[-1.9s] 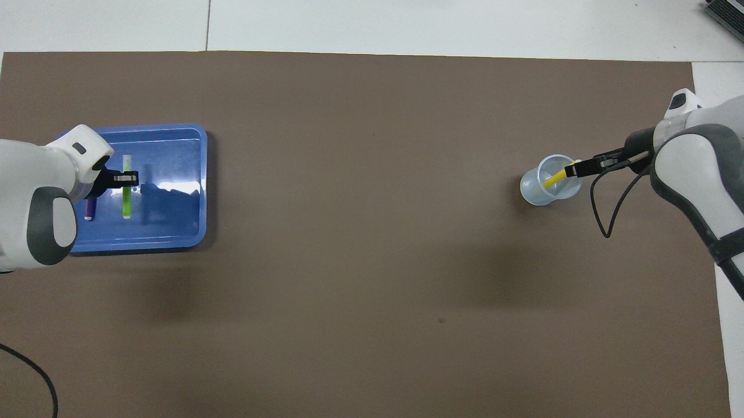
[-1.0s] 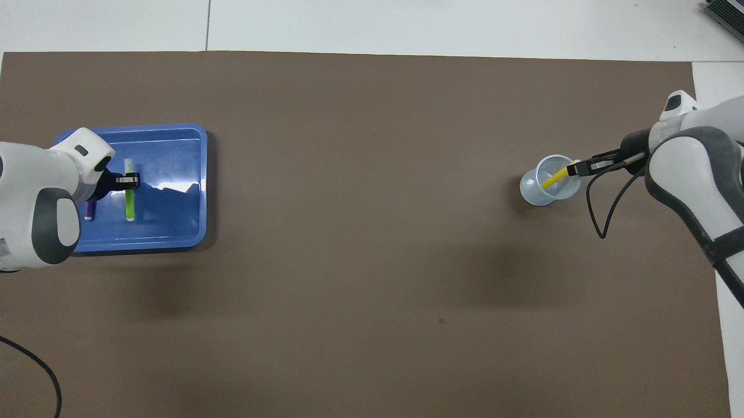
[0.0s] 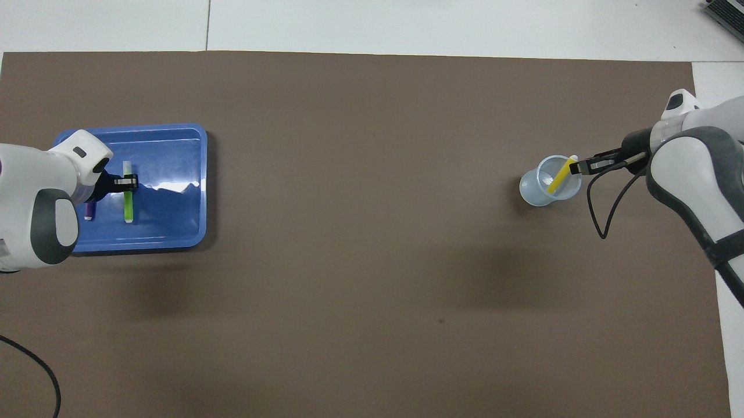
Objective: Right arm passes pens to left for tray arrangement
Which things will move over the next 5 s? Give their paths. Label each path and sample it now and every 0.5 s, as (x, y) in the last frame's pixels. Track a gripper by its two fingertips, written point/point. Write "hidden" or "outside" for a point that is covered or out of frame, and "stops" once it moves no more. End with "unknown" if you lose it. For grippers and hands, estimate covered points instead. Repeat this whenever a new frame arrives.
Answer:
yellow pen: (560, 176) (555, 174) (553, 175) (552, 175) (552, 175) (552, 174) (553, 174) (554, 174) (565, 171) (582, 172) (505, 179)
robot's left gripper: (131, 185)/(123, 186) (137, 184)/(116, 186) (142, 174)/(101, 178) (129, 159)/(85, 163) (130, 167)/(85, 173) (134, 163)/(88, 173) (151, 165)/(108, 184) (171, 172)/(133, 199) (190, 172)/(152, 203) (204, 182)/(169, 223) (212, 178)/(190, 228)
robot's right gripper: (576, 168)/(571, 169) (577, 166)/(565, 170) (570, 158)/(553, 164) (567, 156)/(552, 161) (563, 157)/(551, 162) (564, 157)/(553, 161) (562, 157)/(555, 160) (562, 157)/(556, 160) (575, 151)/(568, 154) (595, 149)/(587, 153) (552, 149)/(543, 150)

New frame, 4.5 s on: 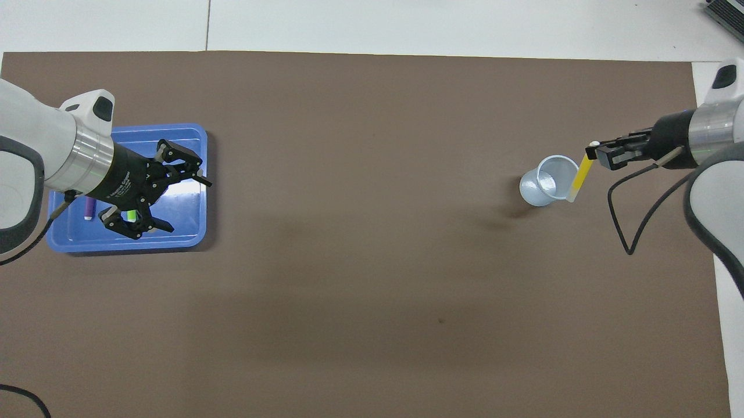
yellow pen: (582, 172) (501, 179) (419, 187) (329, 197) (312, 197) (312, 197) (313, 197) (313, 197) (315, 198) (317, 198) (300, 199)
robot's left gripper: (204, 182)/(170, 224) (212, 178)/(192, 228) (230, 173)/(226, 222) (261, 166)/(268, 212) (269, 167)/(277, 212) (288, 176)/(297, 219) (294, 176)/(305, 217) (301, 182)/(311, 217) (311, 193)/(316, 211) (309, 194)/(312, 205) (298, 195)/(300, 204)
robot's right gripper: (596, 149)/(588, 153) (548, 149)/(539, 151) (443, 167)/(434, 164) (358, 177)/(350, 172) (339, 180)/(331, 175) (339, 181)/(331, 175) (339, 182)/(331, 177) (339, 183)/(331, 177) (340, 184)/(332, 179) (339, 186)/(330, 180) (395, 192)/(353, 170)

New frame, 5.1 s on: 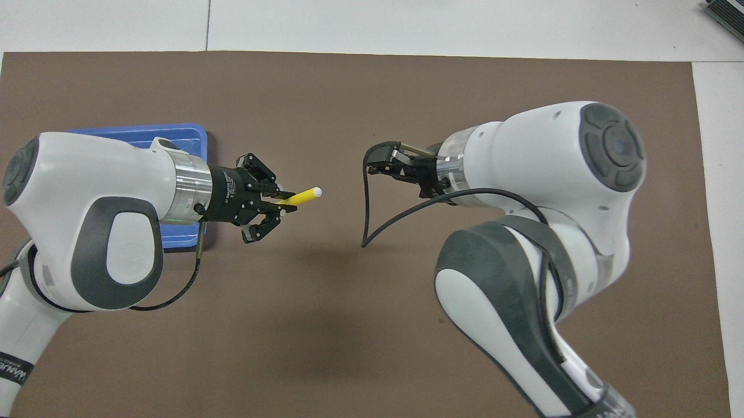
yellow pen: (294, 200) (227, 212) (185, 209) (163, 201) (161, 194) (169, 193) (178, 193) stops
robot's left gripper: (288, 196)/(290, 205) (226, 203)/(222, 211) (188, 205)/(180, 209) (168, 191)/(159, 192) (162, 180)/(154, 180) (177, 190)/(169, 191) (181, 189)/(174, 190) (179, 184)/(171, 186) (180, 185)/(170, 187) (186, 178)/(151, 182) (162, 147)/(117, 153)
robot's right gripper: (422, 190)/(376, 169) (537, 189)/(484, 185) (630, 199)/(573, 204) (653, 203)/(595, 209) (660, 204)/(602, 209) (663, 209)/(604, 214) (664, 217)/(605, 221) (664, 217)/(606, 222) (665, 217)/(606, 221) (667, 217)/(608, 221) (673, 217)/(614, 220)

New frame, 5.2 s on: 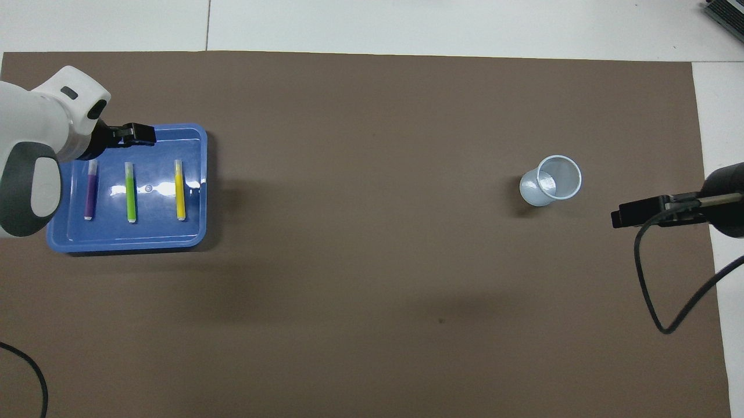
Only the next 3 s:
robot's left gripper: (148, 139)/(100, 146) (119, 149)/(65, 154) (87, 181)/(23, 189) (71, 215)/outside (70, 212)/outside (56, 201)/outside (52, 200)/outside

